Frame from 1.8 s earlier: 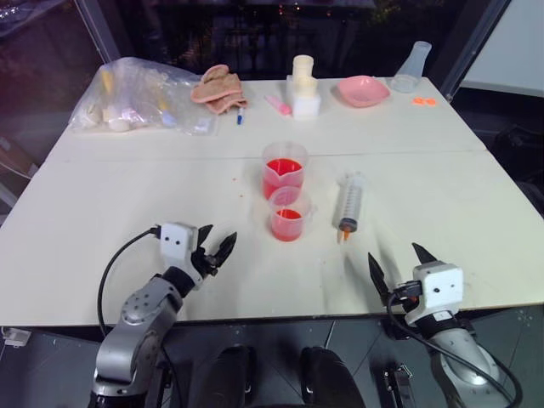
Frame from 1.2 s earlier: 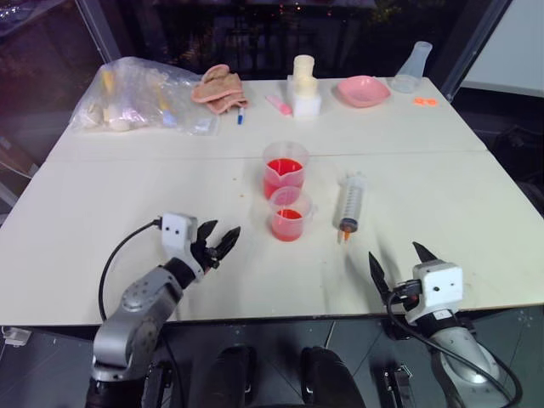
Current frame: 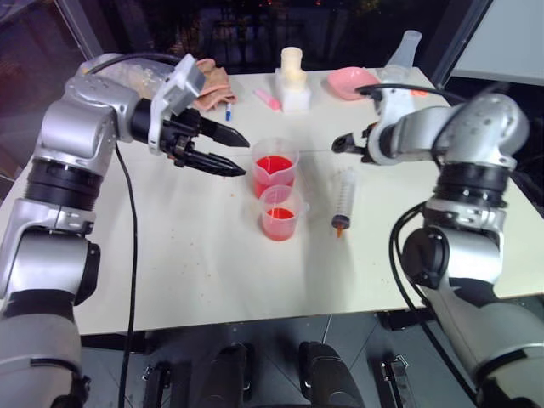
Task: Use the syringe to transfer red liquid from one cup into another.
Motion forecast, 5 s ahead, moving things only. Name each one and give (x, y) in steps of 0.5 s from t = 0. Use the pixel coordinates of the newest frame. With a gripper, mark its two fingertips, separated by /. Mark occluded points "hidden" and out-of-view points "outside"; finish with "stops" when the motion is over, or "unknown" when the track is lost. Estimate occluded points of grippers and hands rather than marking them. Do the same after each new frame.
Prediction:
clear syringe with orange tip: (344, 200) (343, 200) (338, 200) (338, 200) (337, 185) (323, 39) (271, 88) (266, 119) (263, 124) (261, 127) (262, 129)
left gripper: (250, 145)/(246, 173) (248, 143)/(245, 172) (249, 144)/(246, 172) (247, 148)/(246, 176) (241, 140)/(242, 167) (225, 79)/(234, 98) (229, 65)/(236, 85) (245, 72)/(254, 91) (250, 82)/(260, 99) (257, 86)/(267, 104) (258, 89)/(269, 108)
right gripper: (332, 150)/(350, 146) (330, 169)/(360, 167) (325, 196)/(354, 194) (328, 194)/(348, 194) (326, 177)/(345, 175) (314, 8)/(337, 2) (255, 82)/(286, 80) (251, 114)/(279, 108) (246, 120)/(275, 115) (245, 123)/(273, 117) (246, 125)/(273, 118)

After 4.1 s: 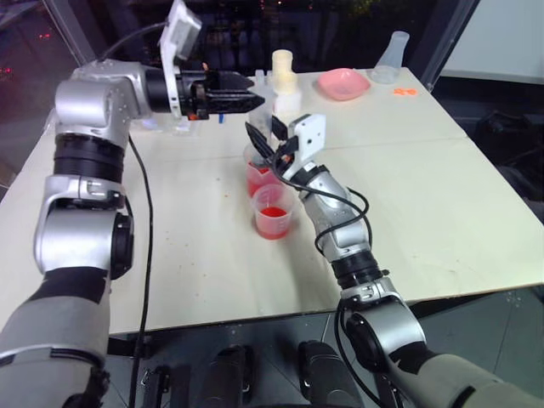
clear syringe with orange tip: (261, 126) (261, 127) (262, 129) (262, 131) (263, 134) (265, 136) (267, 136) (268, 133) (267, 131) (266, 127) (263, 115)
left gripper: (255, 83)/(265, 100) (257, 86)/(267, 105) (259, 89)/(269, 109) (264, 91)/(274, 107) (269, 92)/(277, 100) (272, 92)/(279, 98) (275, 90)/(282, 94) (277, 83)/(284, 89) (277, 79)/(286, 88) (271, 75)/(280, 87) (237, 77)/(246, 89)
right gripper: (245, 122)/(272, 116) (246, 123)/(273, 117) (246, 125)/(274, 119) (247, 127)/(274, 121) (248, 130)/(274, 125) (250, 132)/(276, 127) (252, 134)/(279, 130) (253, 134)/(280, 129) (253, 133)/(279, 128) (251, 130)/(278, 125) (248, 123)/(275, 116)

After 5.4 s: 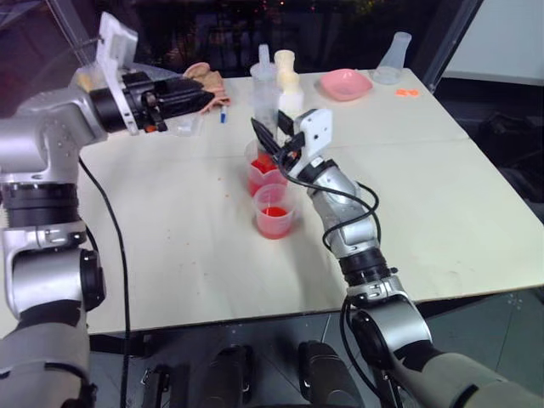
clear syringe with orange tip: (265, 108) (271, 109) (273, 126) (275, 144) (278, 145) (281, 147) (281, 149) (279, 153) (274, 155) (275, 150) (286, 132)
left gripper: (204, 85)/(215, 95) (219, 80)/(229, 89) (236, 76)/(245, 84) (252, 71)/(261, 78) (264, 77)/(274, 85) (277, 82)/(289, 92) (278, 89)/(280, 99) (276, 98)/(278, 107) (271, 103)/(274, 111) (262, 106)/(265, 114) (245, 105)/(251, 114)
right gripper: (251, 117)/(279, 110) (255, 117)/(284, 109) (257, 134)/(286, 124) (260, 150)/(289, 140) (262, 150)/(292, 141) (265, 150)/(295, 142) (266, 151)/(295, 143) (263, 156)/(292, 147) (257, 154)/(287, 145) (257, 148)/(289, 139) (267, 130)/(303, 124)

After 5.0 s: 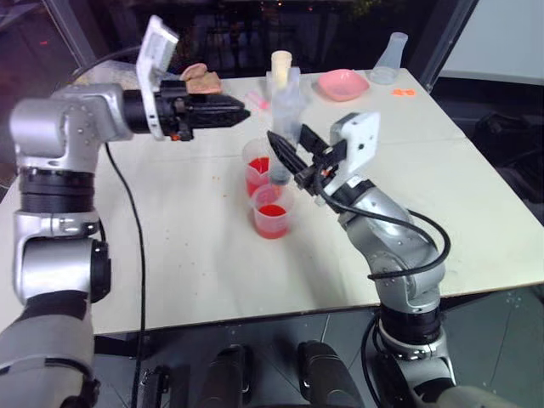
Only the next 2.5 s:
clear syringe with orange tip: (286, 132) (303, 109) (365, 149) (357, 166) (349, 184) (343, 198)
left gripper: (245, 105)/(251, 114) (236, 134)/(242, 143) (254, 158)/(260, 168) (245, 166)/(252, 176) (237, 174)/(243, 183) (224, 181)/(230, 190)
right gripper: (267, 130)/(303, 124) (286, 107)/(320, 101) (351, 143)/(369, 127) (353, 146)/(378, 128) (355, 150)/(386, 128) (354, 163)/(386, 149)

